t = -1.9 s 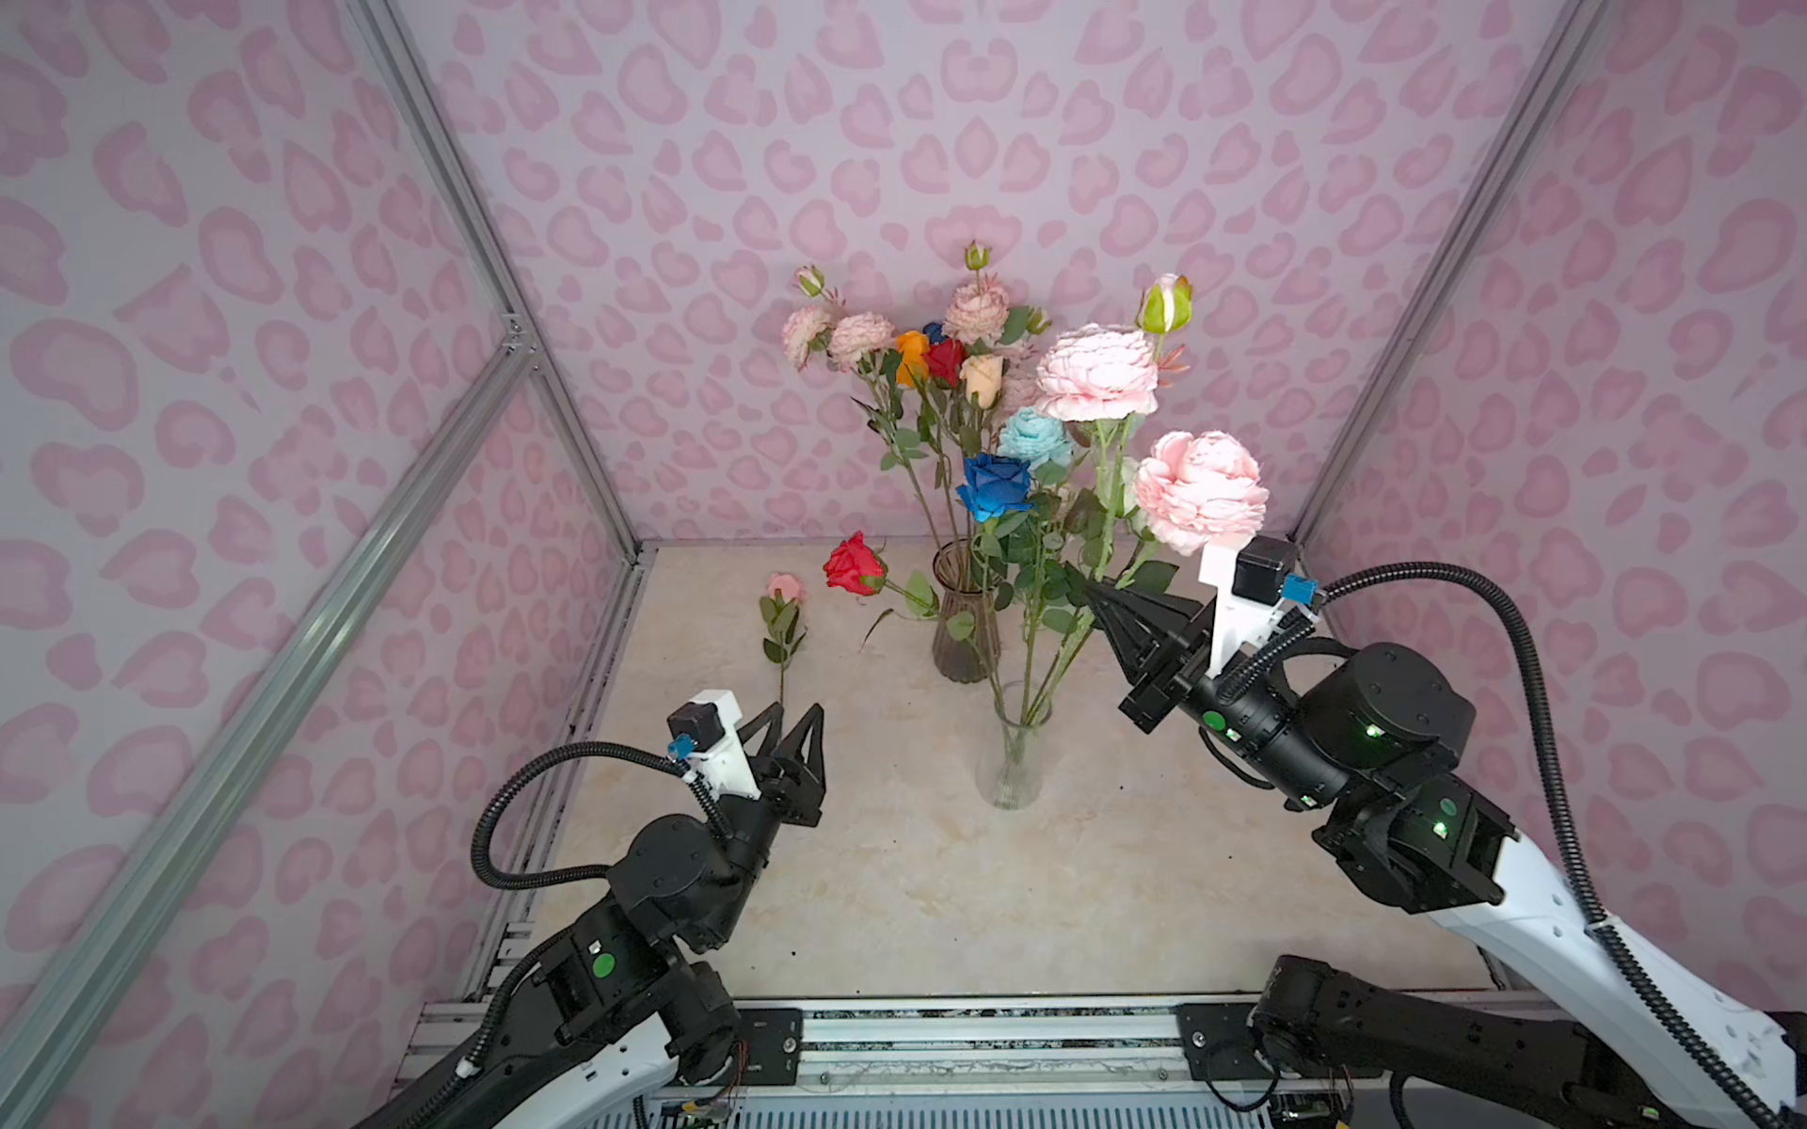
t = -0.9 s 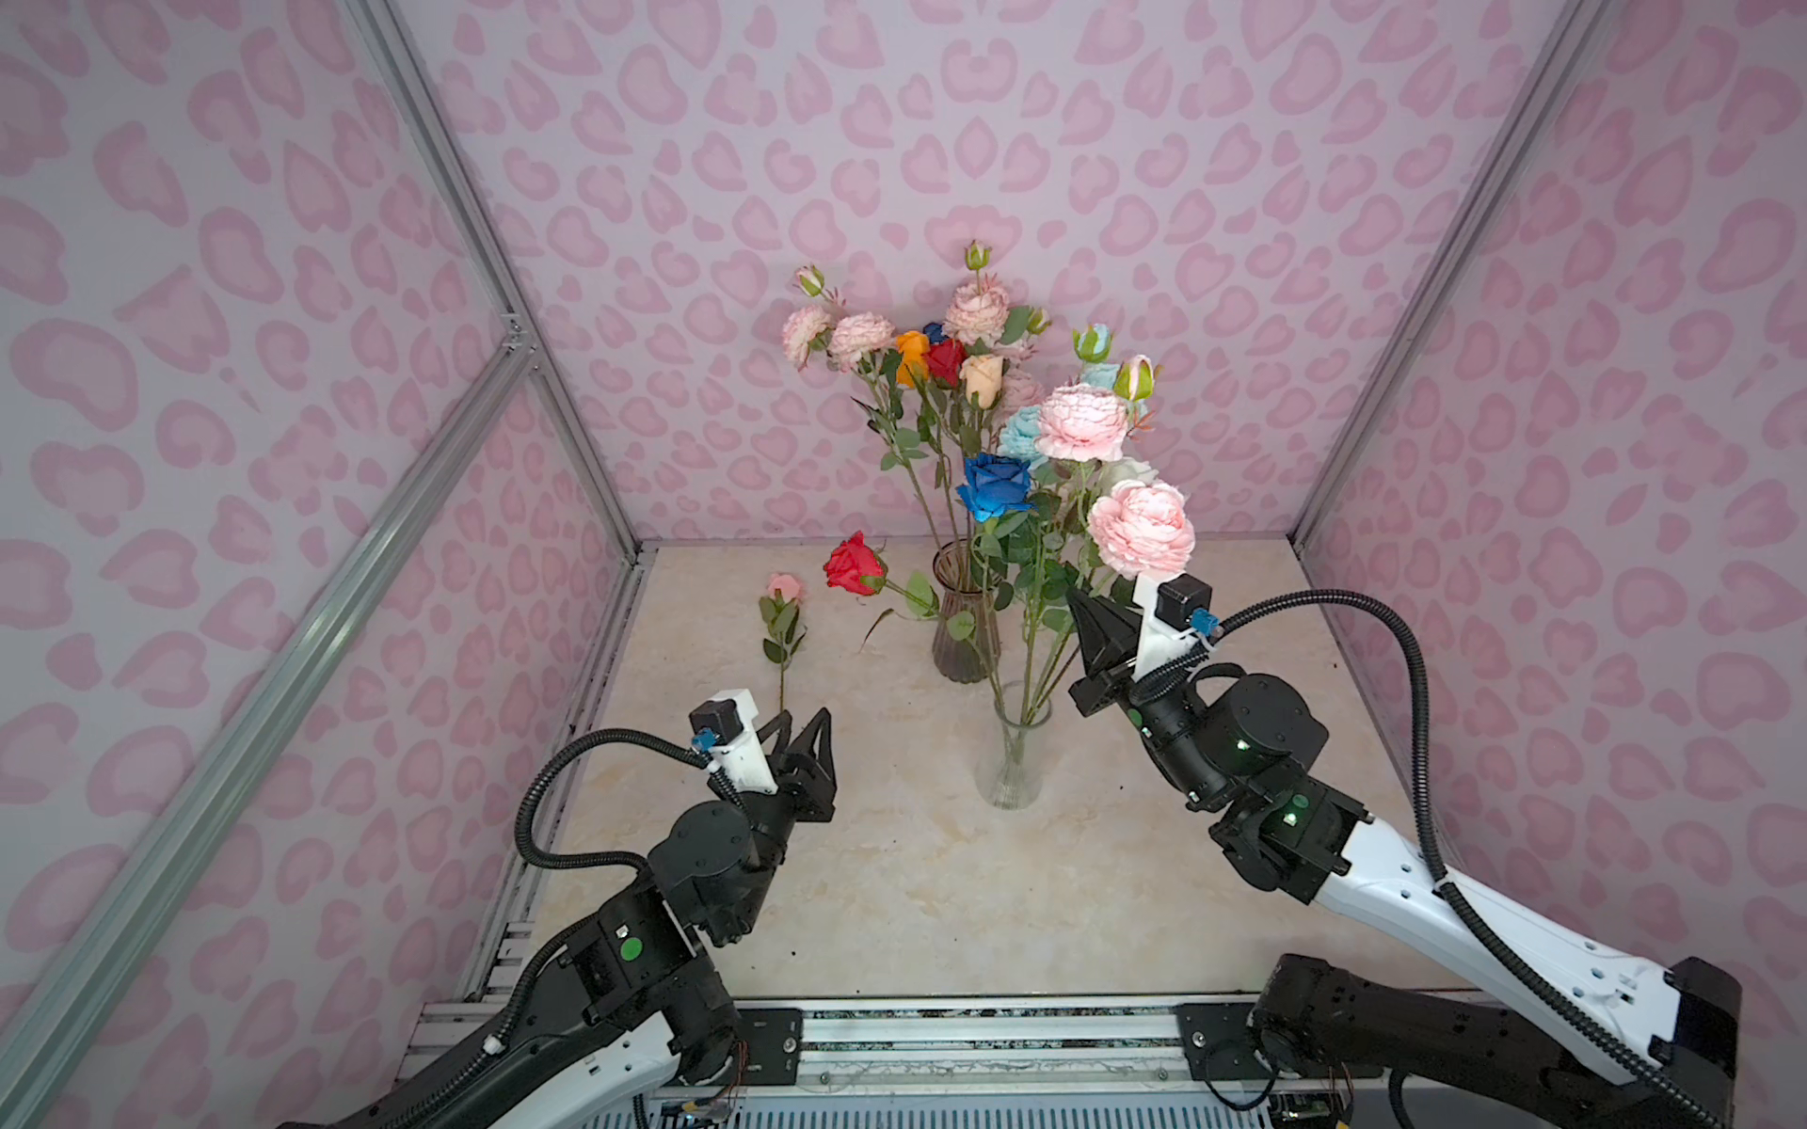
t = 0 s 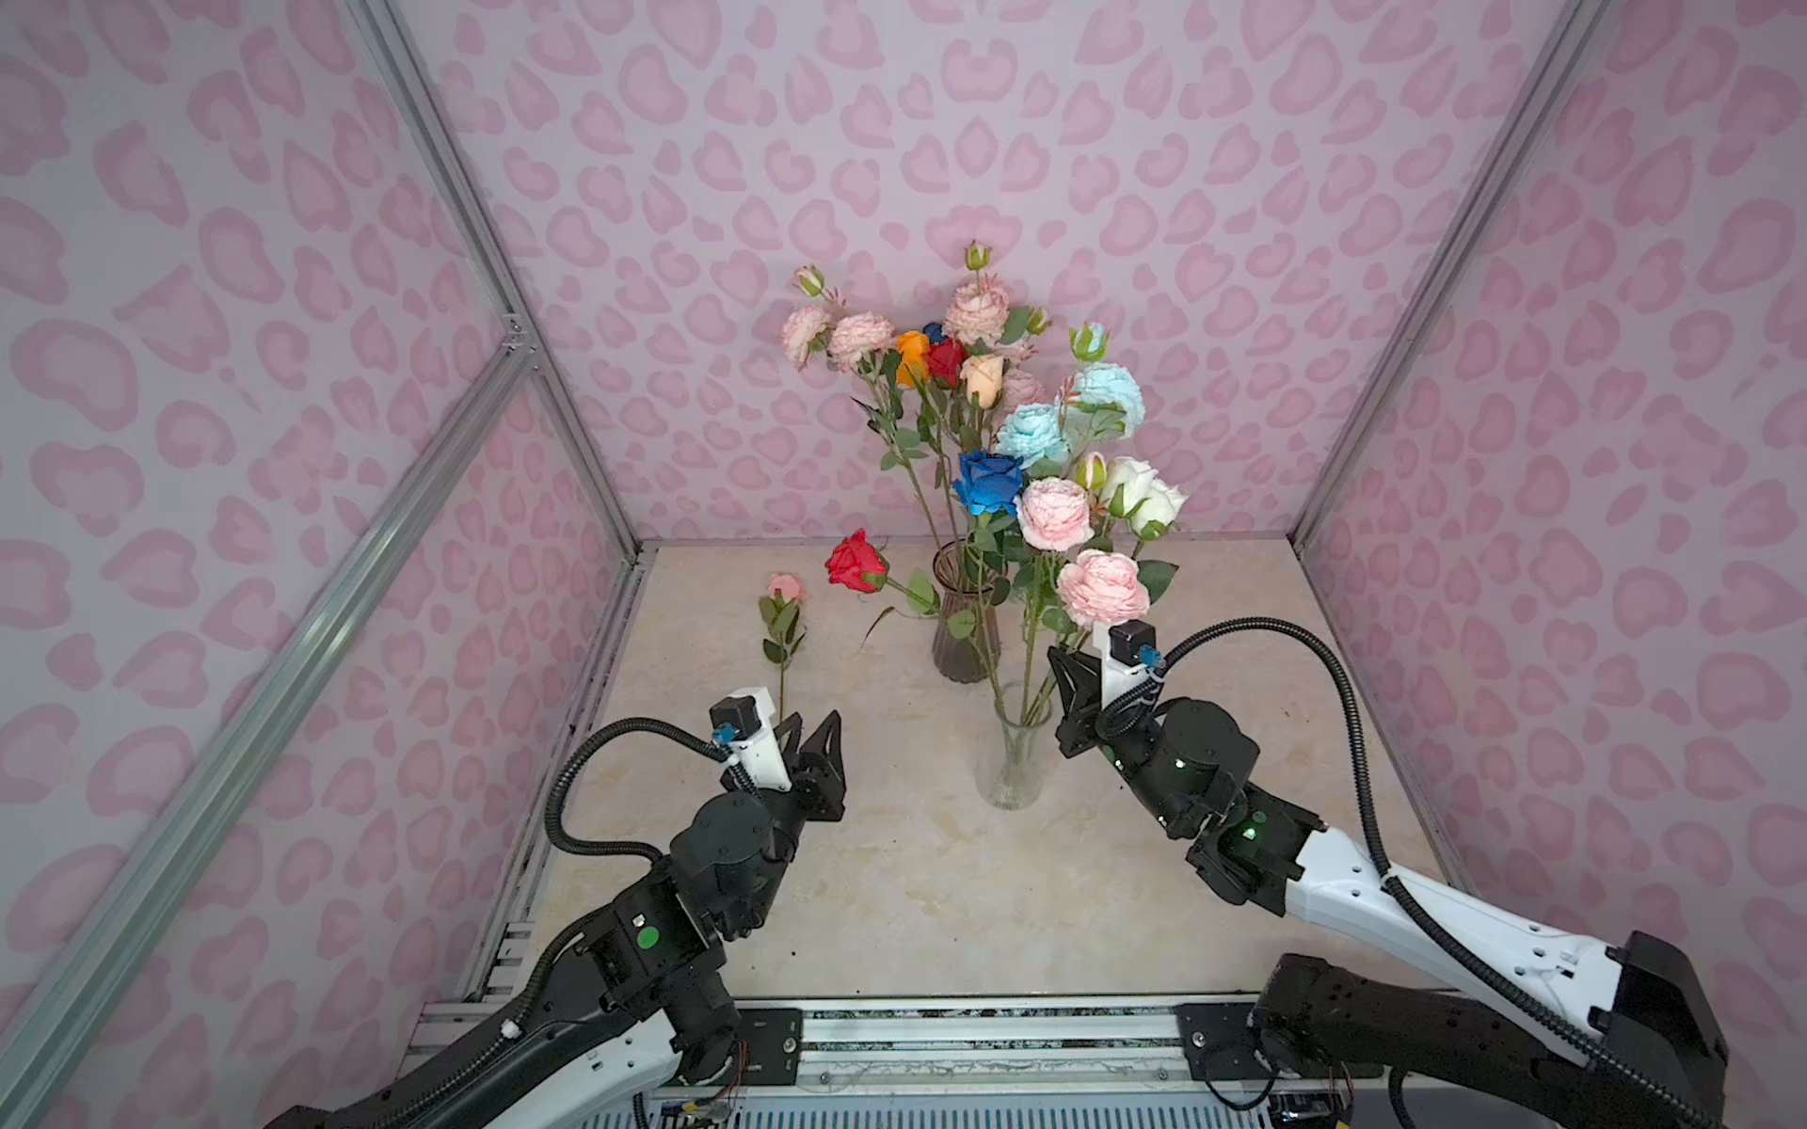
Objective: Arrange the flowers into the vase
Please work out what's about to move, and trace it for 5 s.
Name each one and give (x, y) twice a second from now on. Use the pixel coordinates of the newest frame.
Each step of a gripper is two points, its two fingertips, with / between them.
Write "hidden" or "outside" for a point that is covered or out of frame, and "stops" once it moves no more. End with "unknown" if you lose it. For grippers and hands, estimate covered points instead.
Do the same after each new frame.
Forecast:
pink peony spray with two blooms: (1073, 593) (1052, 622) (1043, 638) stops
single pink rose: (779, 706) (779, 706) (779, 706) (779, 706) (779, 706) (779, 706) (784, 703) (787, 703) (788, 703) (783, 668) (766, 563)
robot's left gripper: (802, 716)/(838, 715) (807, 716)/(842, 716) (809, 717)/(844, 716) (779, 722)/(819, 712) (755, 740)/(787, 726) (766, 726)/(790, 718) (785, 719)/(802, 713) (792, 712)/(802, 708) (787, 725)/(798, 721) (795, 694)/(797, 694) (776, 656)/(778, 656)
robot's right gripper: (1051, 650)/(1057, 647) (1034, 671)/(1056, 662) (1049, 684)/(1077, 672) (1084, 692)/(1109, 680) (1124, 706)/(1146, 695) (1167, 702)/(1189, 695) (1164, 701)/(1187, 694) (1170, 696)/(1194, 690) (1158, 694)/(1181, 687) (1163, 688)/(1186, 682) (1118, 658)/(1143, 643)

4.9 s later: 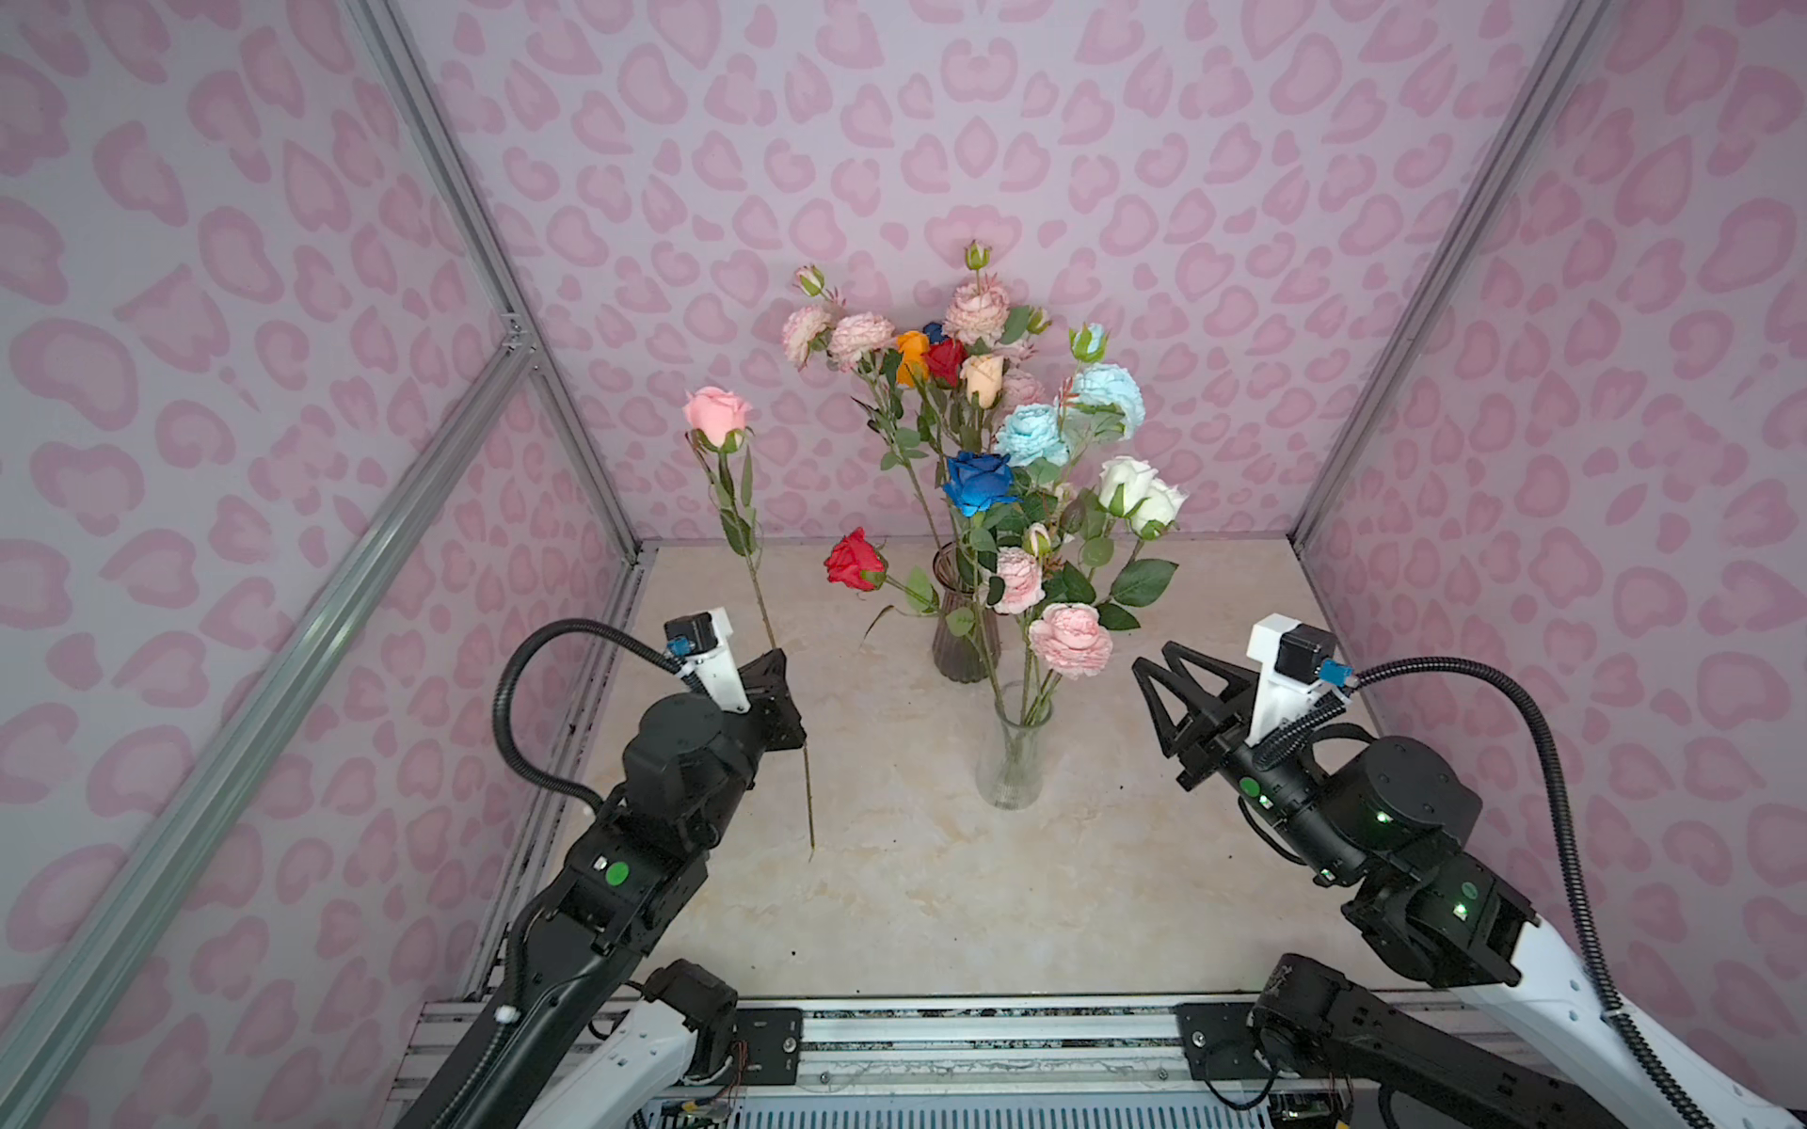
single pink rose: (751, 567) (861, 536) (994, 542) (990, 542) (999, 533) (1022, 515) (1115, 468) (1054, 482) (1032, 512) (1013, 561) (1002, 587)
robot's left gripper: (779, 654)/(782, 654) (841, 664)/(844, 666) (958, 692)/(959, 694) (957, 696)/(958, 698) (951, 690)/(953, 692) (888, 676)/(916, 696) (748, 720)/(782, 713) (754, 728)/(788, 719) stops
robot's right gripper: (1134, 662)/(1160, 648) (1031, 645)/(1049, 622) (944, 687)/(962, 658) (947, 655)/(960, 638) (941, 650)/(942, 648) (967, 634)/(968, 632) (1069, 577)/(1070, 576) (1029, 567)/(1030, 566) (1015, 588)/(1016, 587) (1000, 632)/(1002, 631) (991, 653)/(991, 653)

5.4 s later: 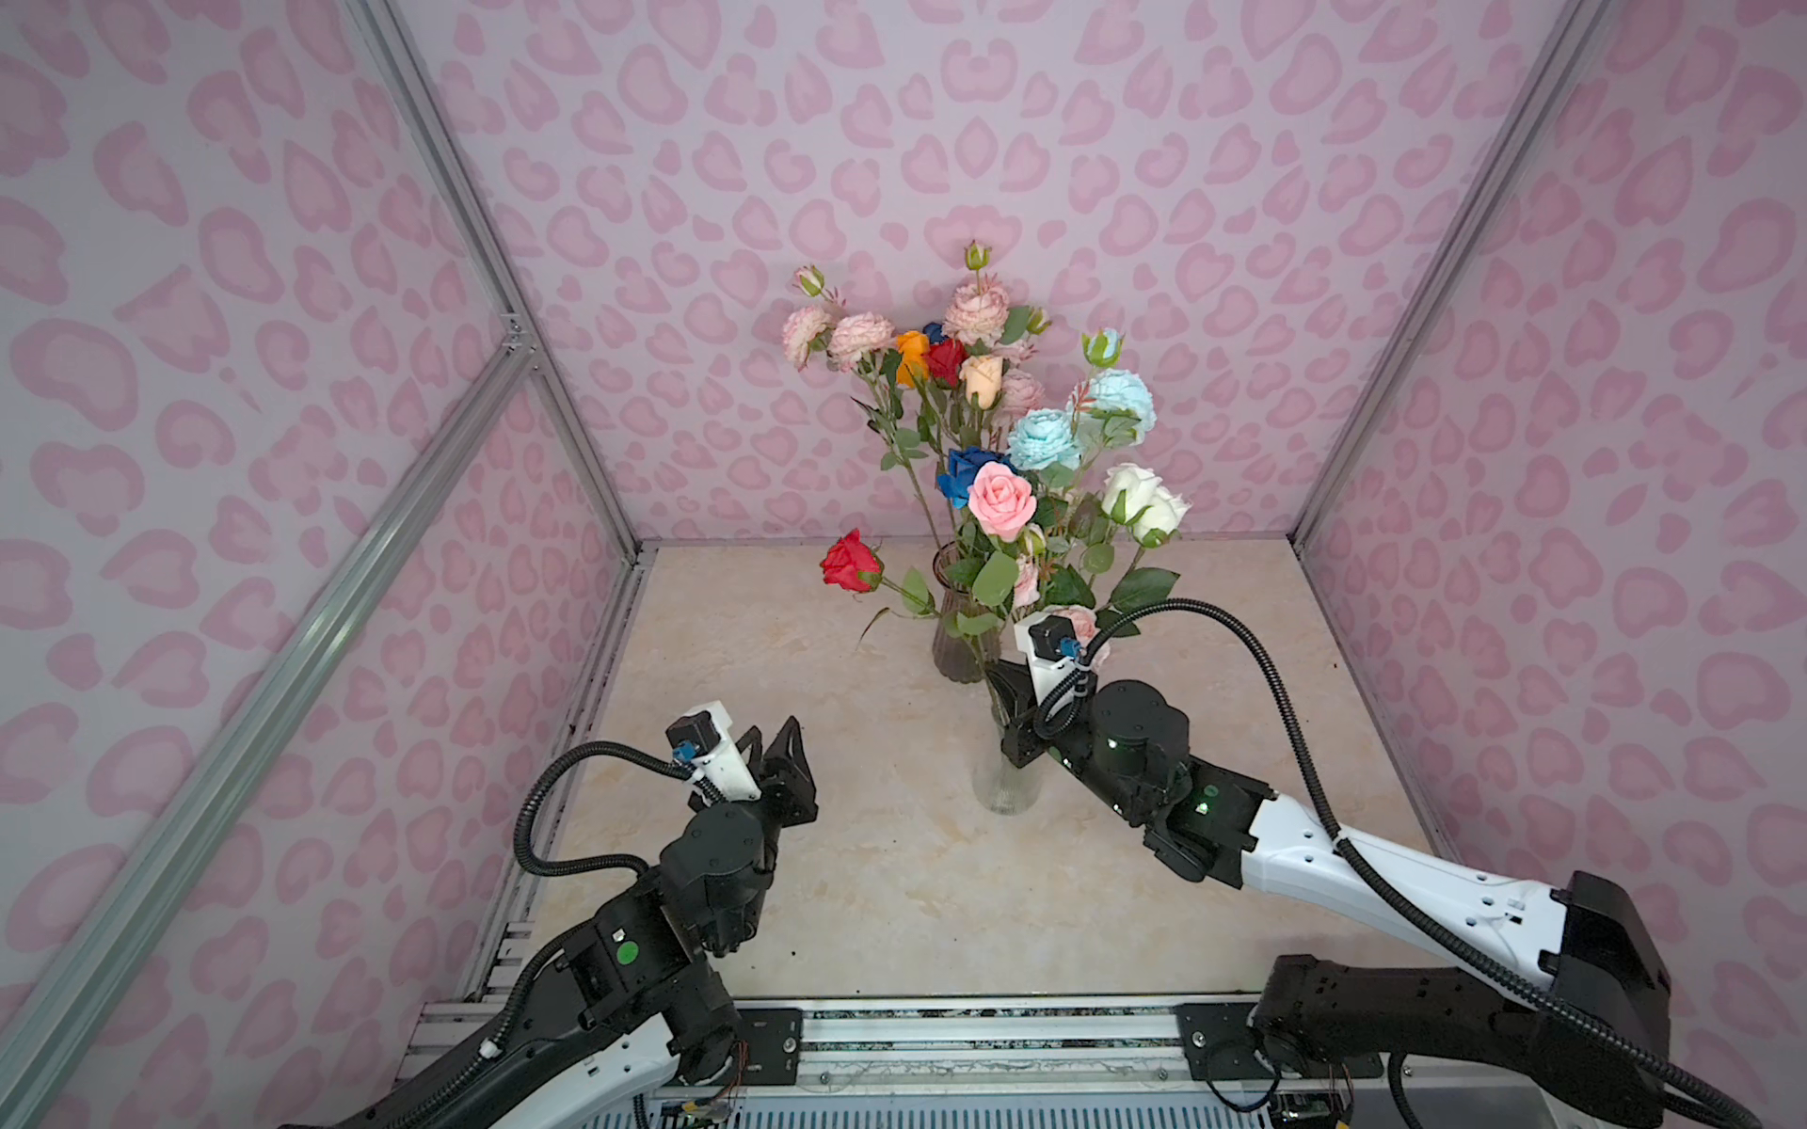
single pink rose: (999, 601) (1001, 612) (1000, 628) (985, 650) (978, 636) (980, 640) (1000, 638) (1007, 640) (1006, 645) (996, 653) (978, 657)

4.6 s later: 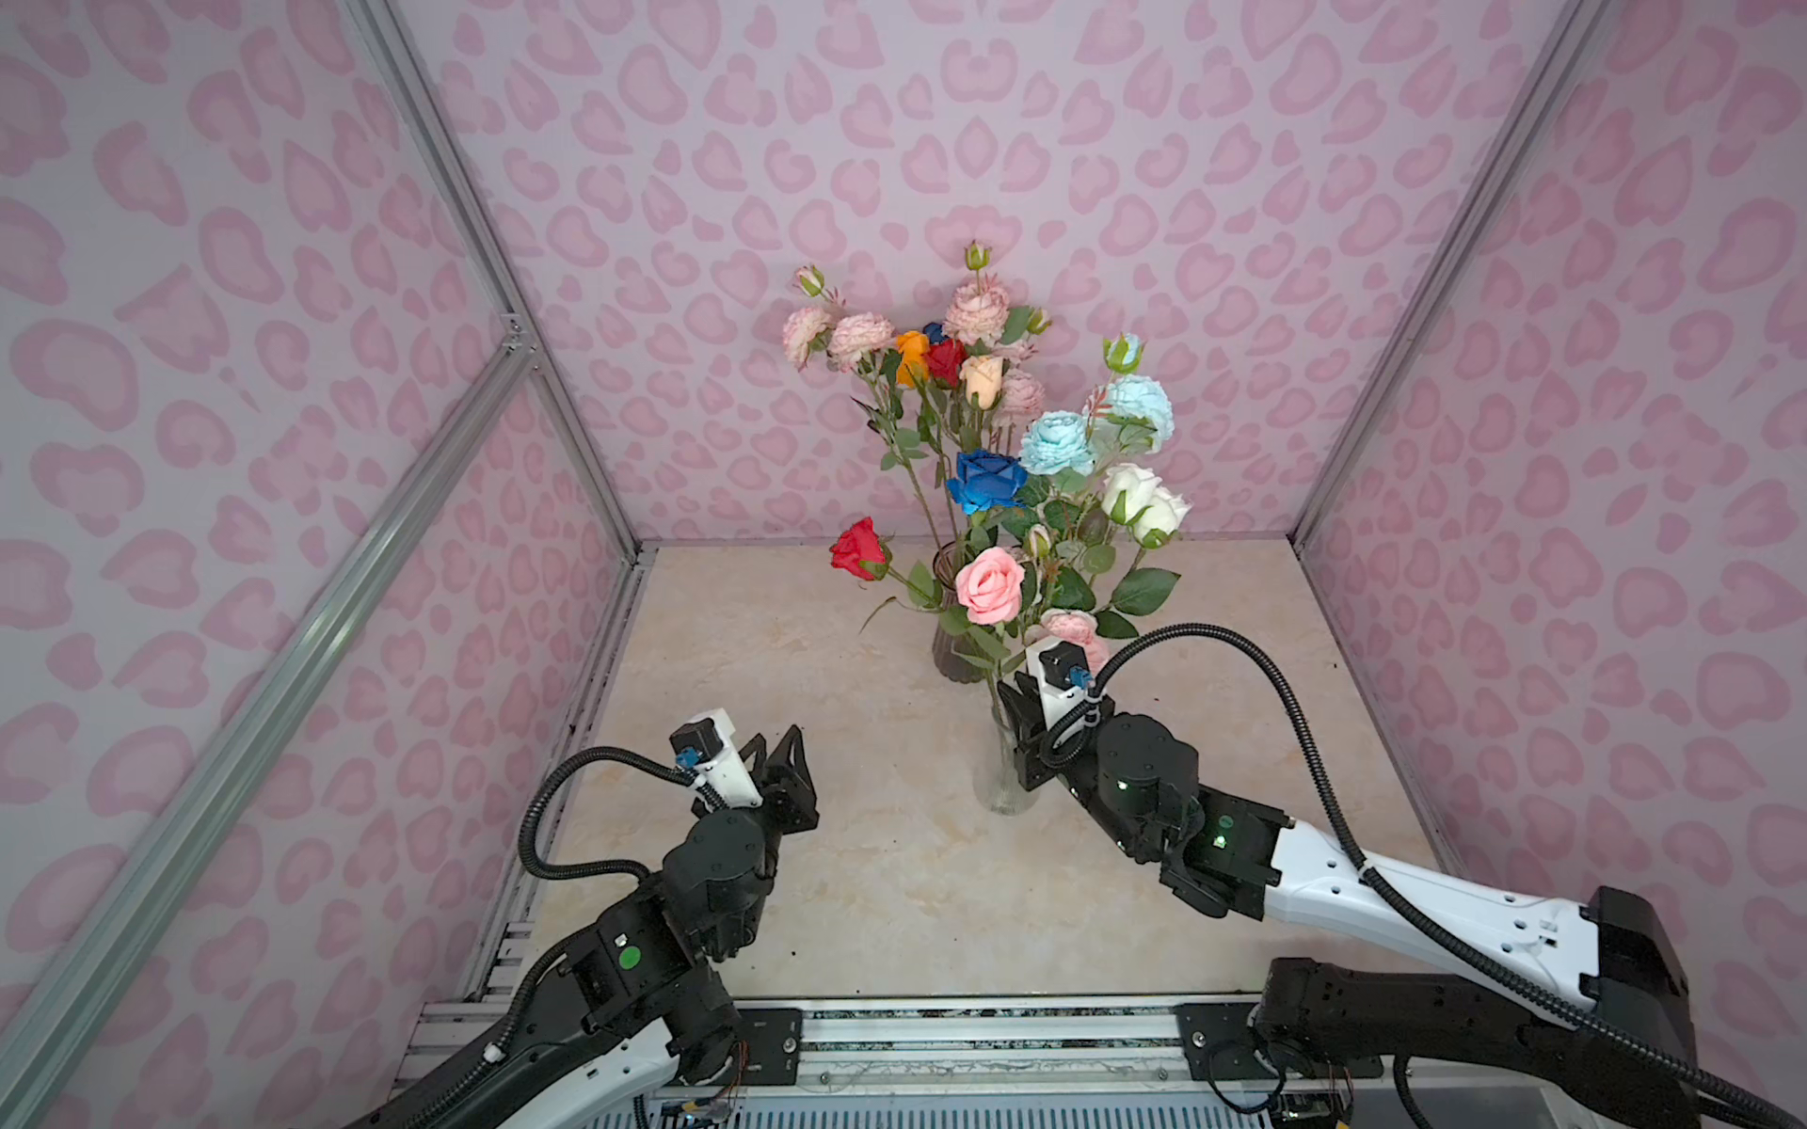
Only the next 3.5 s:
robot's left gripper: (765, 736)/(798, 728) (769, 730)/(802, 723) (756, 711)/(793, 704) (718, 688)/(807, 676) (685, 726)/(763, 709) (699, 700)/(769, 693) stops
robot's right gripper: (1000, 686)/(1014, 678) (999, 685)/(1016, 675) (1076, 672)/(1096, 661) (1167, 689)/(1265, 671) (1231, 712)/(1320, 728) (1187, 713)/(1263, 717) (1206, 670)/(1280, 681) (1191, 682)/(1263, 689)

